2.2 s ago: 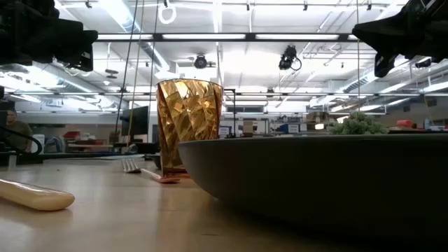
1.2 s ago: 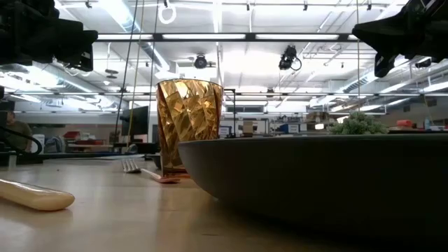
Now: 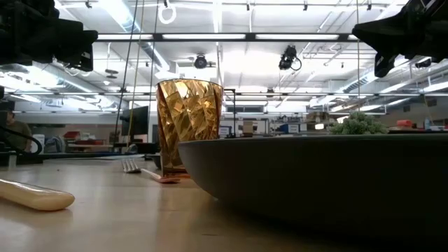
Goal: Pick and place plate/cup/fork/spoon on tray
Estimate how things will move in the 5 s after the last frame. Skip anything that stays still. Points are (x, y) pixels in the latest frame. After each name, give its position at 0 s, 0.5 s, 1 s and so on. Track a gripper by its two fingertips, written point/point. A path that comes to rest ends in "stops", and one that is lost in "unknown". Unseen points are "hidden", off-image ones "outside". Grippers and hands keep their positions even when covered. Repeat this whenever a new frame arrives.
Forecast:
gold faceted cup: (190, 128) (190, 128) (190, 128) (190, 128) (190, 128) (190, 128) (190, 128) (188, 128) (187, 128) (187, 128) (198, 116)
robot's left gripper: (97, 35)/(83, 28) (97, 35)/(83, 28) (97, 35)/(83, 28) (97, 29)/(84, 16) (113, 76)/(105, 66) (127, 50)/(118, 39) (162, 40)/(154, 30) (180, 91)/(174, 82) (194, 108)/(191, 103) (200, 117)/(199, 116) (205, 107)/(205, 107)

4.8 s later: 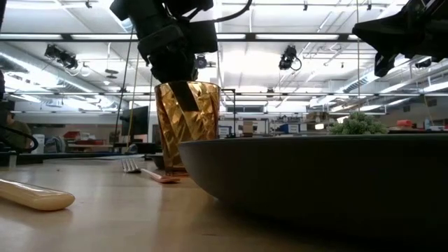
gold faceted cup: (188, 129) (214, 97) (265, 76) (291, 101) (298, 117) (292, 126) (286, 134) (285, 138) stops
robot's left gripper: (201, 115)/(201, 114) (223, 86)/(223, 85) (262, 67)/(263, 66) (287, 93)/(288, 93) (291, 112)/(292, 112) (282, 120)/(282, 120) (281, 120)/(284, 121) (277, 118)/(282, 120) (273, 112)/(277, 114) (257, 117)/(261, 118) (260, 125)/(263, 126)

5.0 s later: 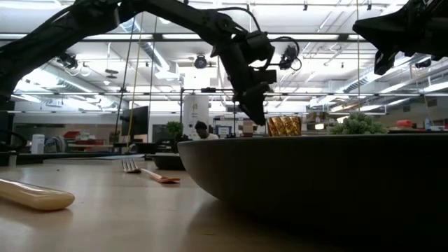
gold faceted cup: (285, 139) (287, 139) (293, 139) (300, 139) (303, 139) (308, 139) (313, 139) stops
robot's left gripper: (260, 125)/(263, 126) (267, 134)/(269, 135) (276, 130)/(278, 131) (280, 130)/(282, 131) (289, 141)/(290, 141) (295, 142)/(297, 142) (300, 143)/(302, 143) (279, 146)/(280, 146) (267, 147)/(267, 147) (243, 140)/(243, 139) (241, 139)/(241, 138)

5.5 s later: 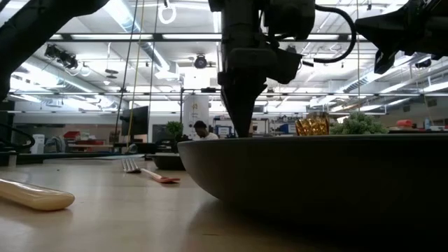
dark round plate: (357, 182) (357, 182) (357, 182) (357, 182) (357, 182) (357, 182) (357, 182) (328, 185) (334, 156) (306, 116) (281, 136)
robot's left gripper: (242, 137)/(243, 137) (260, 135)/(263, 135) (247, 109)/(246, 108) (226, 116)/(226, 115) (224, 139)/(232, 129) (231, 154)/(246, 143) (229, 166)/(239, 160) (228, 164)/(229, 163) (247, 131)/(248, 130) (240, 129)/(240, 129) (227, 132)/(228, 132)

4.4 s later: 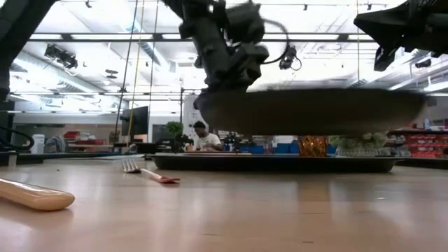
dark round plate: (311, 112) (286, 132) (272, 146) (276, 151) (277, 154) (277, 154) (277, 154) (293, 155) (300, 155) stops
robot's left gripper: (244, 125)/(244, 125) (229, 132)/(229, 132) (230, 148)/(231, 148) (233, 153)/(234, 153) (232, 154)/(234, 153) (228, 139)/(234, 136) (208, 151)/(213, 153) (228, 153)/(232, 155) (203, 151)/(206, 154) (200, 127)/(205, 127) (179, 128)/(176, 130)

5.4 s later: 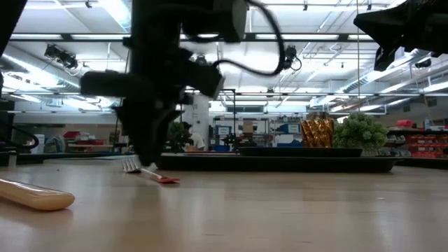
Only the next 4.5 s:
fork with copper handle: (150, 172) (145, 173) (142, 173) (143, 172) (165, 148) (190, 138) (207, 145) (216, 154) hidden hidden
robot's left gripper: (155, 161)/(147, 164) (142, 172)/(131, 176) (140, 178)/(123, 180) (130, 181)/(129, 181) (158, 152)/(157, 152) (190, 130)/(189, 130) (214, 135)/(213, 135) (218, 157)/(216, 157) (221, 158)/(212, 159) (223, 142)/(217, 146)

